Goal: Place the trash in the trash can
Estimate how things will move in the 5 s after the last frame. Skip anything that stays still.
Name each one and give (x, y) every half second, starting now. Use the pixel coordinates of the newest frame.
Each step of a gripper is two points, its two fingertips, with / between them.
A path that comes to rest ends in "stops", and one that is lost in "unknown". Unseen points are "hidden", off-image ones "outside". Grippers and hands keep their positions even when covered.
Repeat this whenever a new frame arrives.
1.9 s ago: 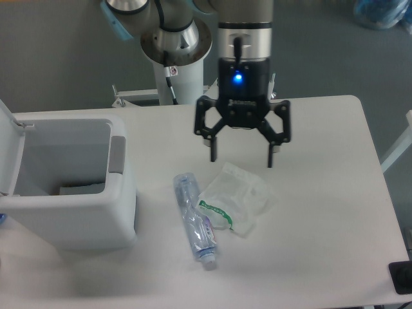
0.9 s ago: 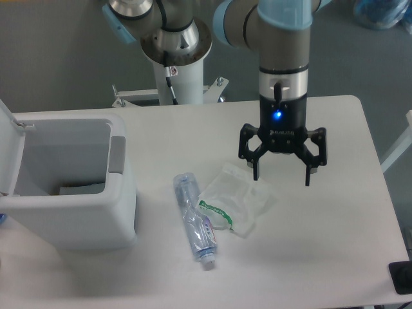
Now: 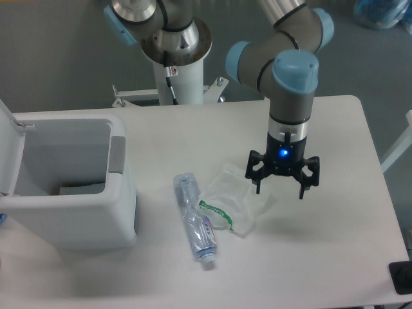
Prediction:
white plastic bag with green stripe: (236, 199) (236, 199) (236, 199) (235, 199) (236, 200) (245, 207) (250, 215) (192, 191) (105, 158) (56, 151) (40, 158)
gripper: (300, 195)/(261, 190) (288, 196)/(253, 192) (289, 191)/(256, 187) (279, 194)/(250, 190) (263, 193)/(261, 193) (274, 189)/(274, 189) (282, 191)/(282, 191) (255, 166)/(255, 166) (158, 132)/(158, 132) (118, 135)/(118, 135) (97, 145)/(97, 145)

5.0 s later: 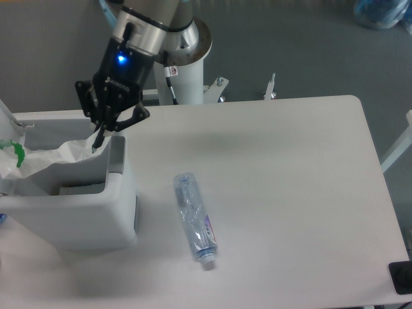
white plastic bag with green stripe: (40, 158) (36, 164) (33, 166) (40, 166) (72, 180) (73, 184) stops
gripper: (97, 145)/(97, 145) (85, 158)/(85, 158) (76, 166)/(76, 166) (81, 166)/(61, 151) (84, 155)/(59, 137) (143, 144)/(105, 131) (226, 169)/(183, 165) (245, 205)/(207, 211) (235, 229)/(200, 235) (227, 236)/(193, 242) (225, 238)/(191, 244)

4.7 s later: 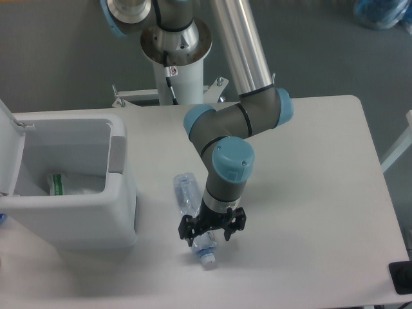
clear plastic bottle: (196, 219) (196, 219) (196, 219) (203, 215) (219, 207) (234, 198) (183, 173) (116, 145) (62, 152) (56, 163) (82, 170)
gripper: (225, 238)/(191, 243) (225, 239)/(191, 244) (221, 242)/(193, 246) (215, 242)/(193, 245) (221, 240)/(198, 244) (270, 218)/(240, 224) (228, 186)/(187, 184) (135, 161)/(89, 149) (64, 179)/(24, 163) (62, 190)/(26, 175) (73, 195)/(24, 173)

